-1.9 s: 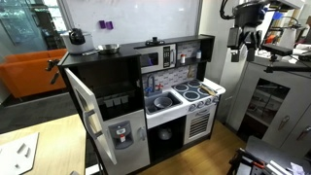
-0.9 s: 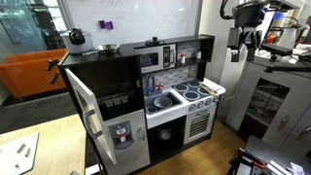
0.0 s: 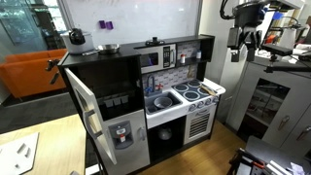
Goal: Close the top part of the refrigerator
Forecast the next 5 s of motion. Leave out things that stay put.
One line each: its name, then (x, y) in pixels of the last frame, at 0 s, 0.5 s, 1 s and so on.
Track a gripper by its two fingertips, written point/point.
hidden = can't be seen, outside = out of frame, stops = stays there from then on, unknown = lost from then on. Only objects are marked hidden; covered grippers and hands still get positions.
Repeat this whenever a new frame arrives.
gripper: (249, 62)/(236, 63) (249, 62)/(236, 63) (249, 62)/(236, 63) (249, 62)/(236, 63) (249, 62)/(236, 63) (249, 62)/(236, 63) (249, 62)/(236, 63) (249, 62)/(235, 63) (240, 58)/(226, 59) (221, 51)/(207, 52) (205, 47)/(192, 49)

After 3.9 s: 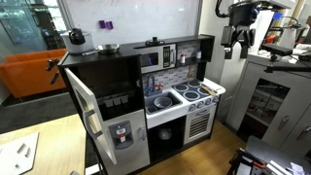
gripper: (243, 59)/(229, 60) (223, 52)/(210, 53) (207, 46)/(194, 49) (191, 51)/(177, 55) (168, 52)/(153, 57) (150, 55)/(132, 59) (134, 60)/(111, 61) (122, 65)/(96, 66) (113, 69)/(84, 68) (104, 76)/(74, 76) (98, 81)/(66, 81)

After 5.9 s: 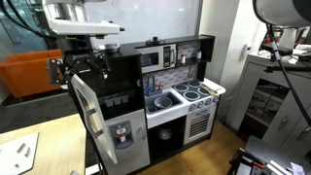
gray toy refrigerator door with notes board: (90, 112) (92, 111) (97, 108) (101, 105) (104, 102) (106, 100) stops
gripper: (103, 87)/(74, 96) (111, 77)/(86, 88) (118, 76)/(96, 90) (127, 75)/(107, 90) (130, 72)/(113, 89) (135, 65)/(119, 84) (130, 72)/(114, 94) (132, 66)/(118, 89) (132, 61)/(119, 84) stops

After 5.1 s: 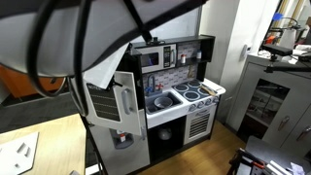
gray toy refrigerator door with notes board: (106, 99) (107, 98) (107, 97) (107, 97) (107, 97) (107, 97) (108, 96) (108, 94) (108, 93) stops
gripper: (132, 61)/(120, 84) (129, 52)/(121, 76) (129, 48)/(122, 73) (129, 48)/(122, 73) (130, 49)/(123, 74) (131, 49)/(124, 75) (131, 49)/(124, 75) (132, 49)/(126, 74) (136, 47)/(133, 69) (130, 44)/(128, 66) (133, 42)/(131, 64)

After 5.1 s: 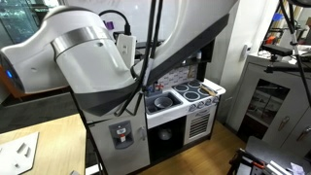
gripper: (134, 42)/(132, 64) (141, 44)/(139, 65) (139, 41)/(137, 61) (135, 38)/(132, 59) (136, 40)/(134, 60) (136, 39)/(134, 60) (134, 37)/(130, 61) (149, 51)/(141, 74) (159, 59)/(148, 80) (165, 60)/(153, 80) (177, 65)/(163, 82)

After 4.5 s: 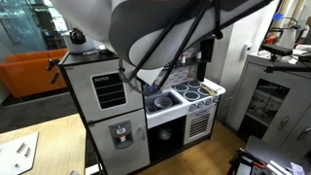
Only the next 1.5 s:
gripper: (166, 61)/(153, 80) (178, 65)/(164, 83) (198, 70)/(181, 87) (226, 77)/(206, 93)

